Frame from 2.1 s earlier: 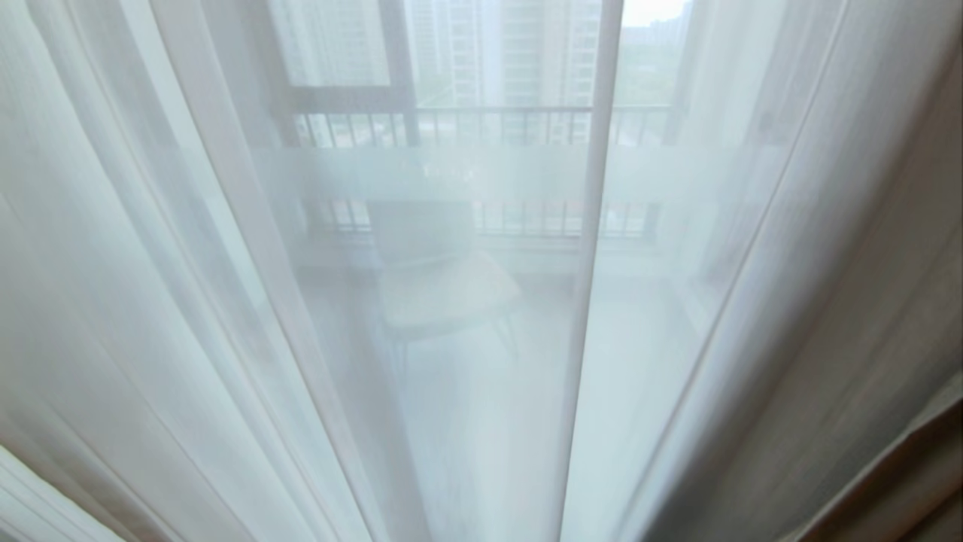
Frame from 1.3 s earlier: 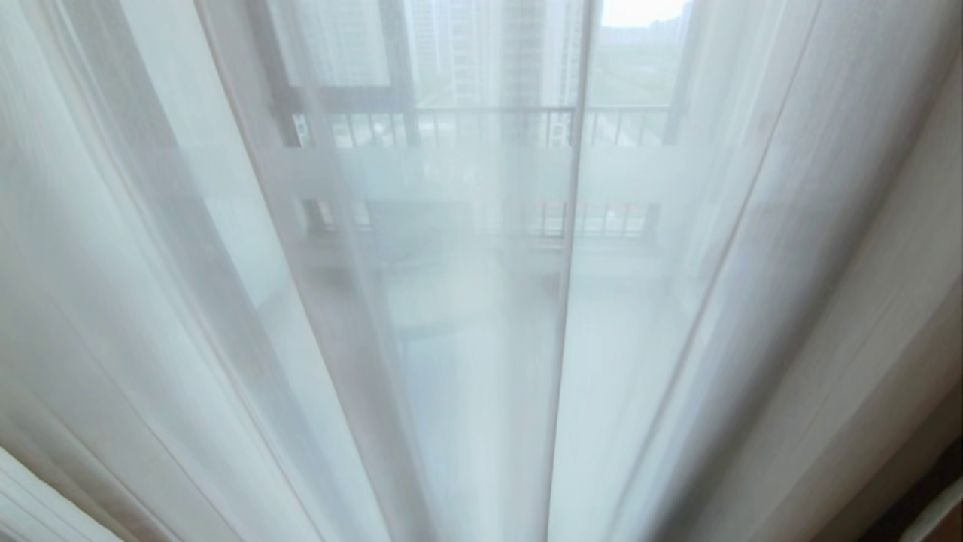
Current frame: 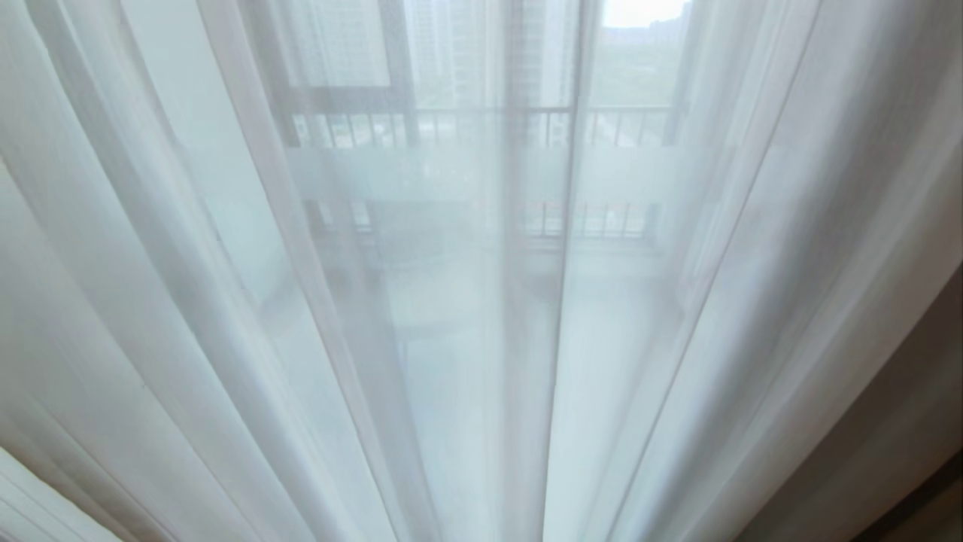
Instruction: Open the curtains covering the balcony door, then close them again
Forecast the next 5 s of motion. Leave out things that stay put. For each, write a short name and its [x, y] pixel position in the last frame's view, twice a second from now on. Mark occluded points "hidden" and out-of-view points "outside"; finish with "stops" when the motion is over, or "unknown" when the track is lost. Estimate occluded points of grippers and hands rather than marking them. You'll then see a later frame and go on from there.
beige heavy curtain: [891, 444] [894, 455] [897, 459] stops

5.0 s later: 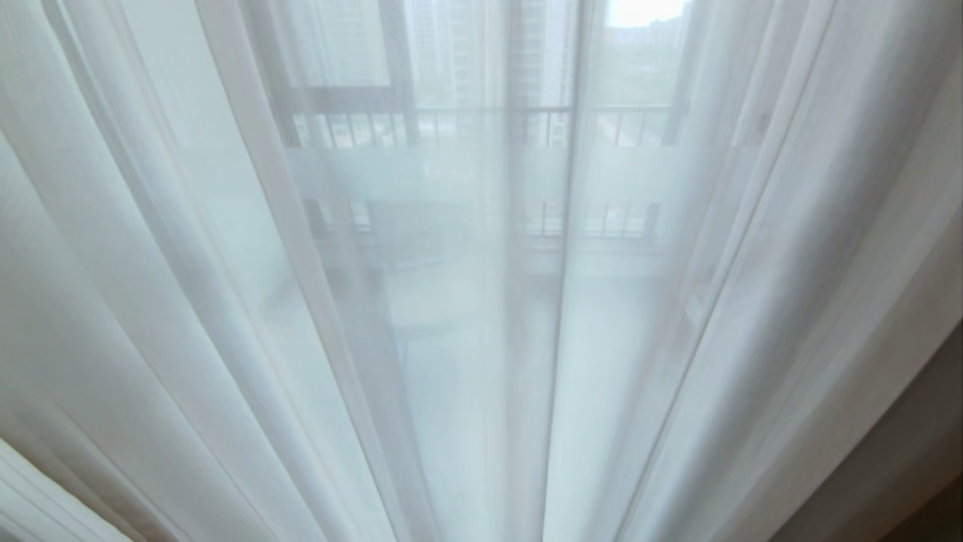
beige heavy curtain: [900, 465] [900, 465] [893, 449] [886, 432] [879, 416] [859, 345] [830, 309] [806, 291] [784, 284] [766, 278] [760, 276]
white sheer curtain: [462, 263] [462, 263] [458, 263] [453, 262] [448, 262] [412, 259] [365, 260] [331, 262] [306, 264] [285, 267] [278, 267]

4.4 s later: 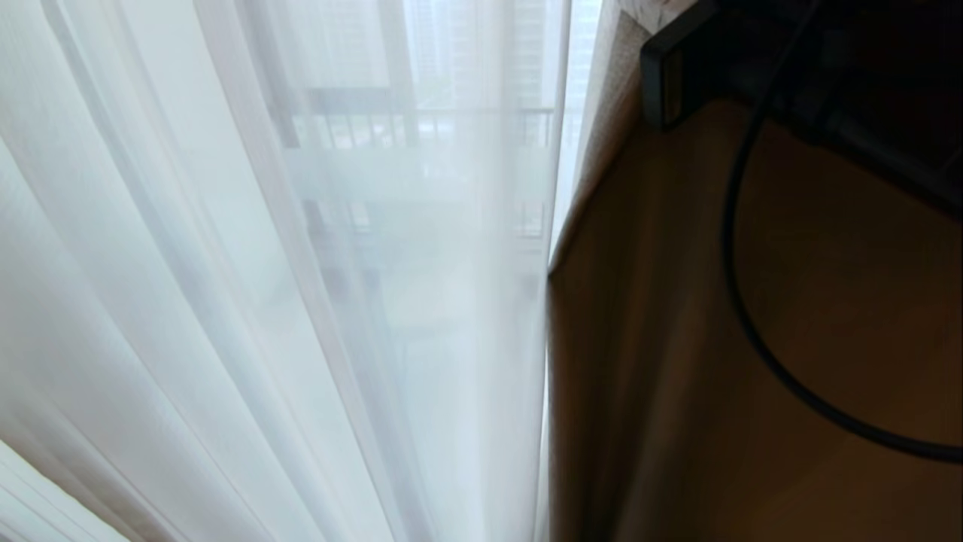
beige heavy curtain: [767, 279] [761, 277] [755, 275] [781, 283] [821, 296] [826, 294] [815, 286] [741, 275] [621, 263] [555, 257] [530, 257]
white sheer curtain: [286, 267] [280, 267] [273, 267] [299, 263] [343, 261] [350, 261] [339, 264] [269, 298] [158, 354] [101, 372] [89, 422]

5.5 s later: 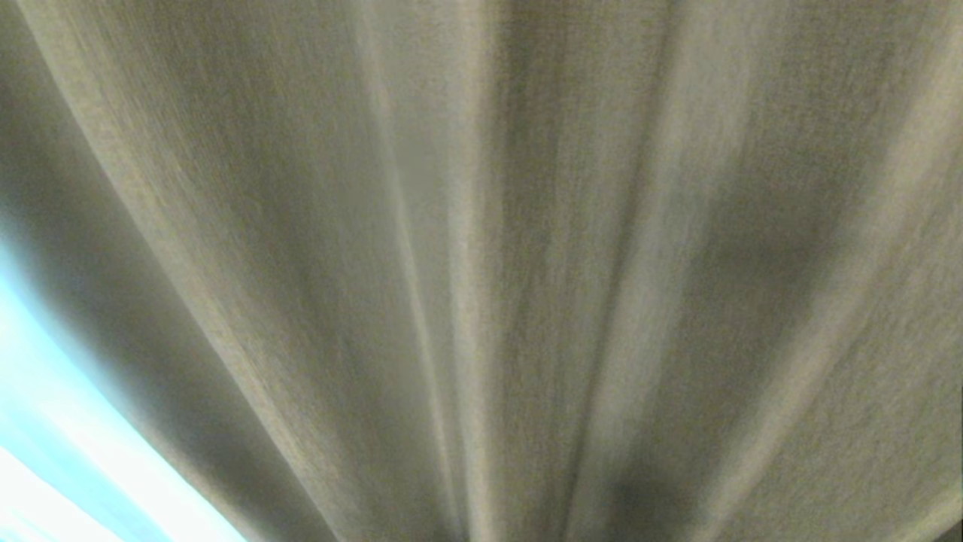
beige heavy curtain: [509, 260] [494, 266] [487, 269] [482, 271] [481, 271] [484, 270] [484, 269] [487, 268] [493, 267] [507, 262] [544, 260]
beige heavy curtain: hidden hidden hidden hidden [14, 528] [14, 528] [17, 526] [27, 517] [41, 503] [64, 469] [94, 412]
white sheer curtain: [77, 456] [56, 490] [36, 513] hidden hidden hidden hidden hidden hidden hidden hidden

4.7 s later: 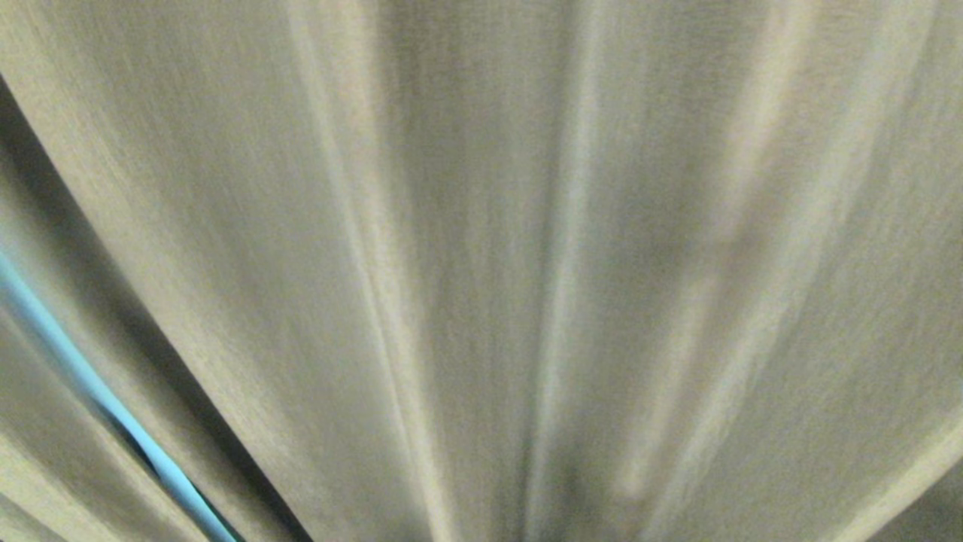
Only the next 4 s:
beige heavy curtain: [512, 260] [560, 260] [609, 259] [650, 261] [685, 266] [720, 270] [734, 271] stops
beige heavy curtain: [72, 456] [105, 390] [137, 324] [171, 293] [205, 283] [238, 274] [252, 271] stops

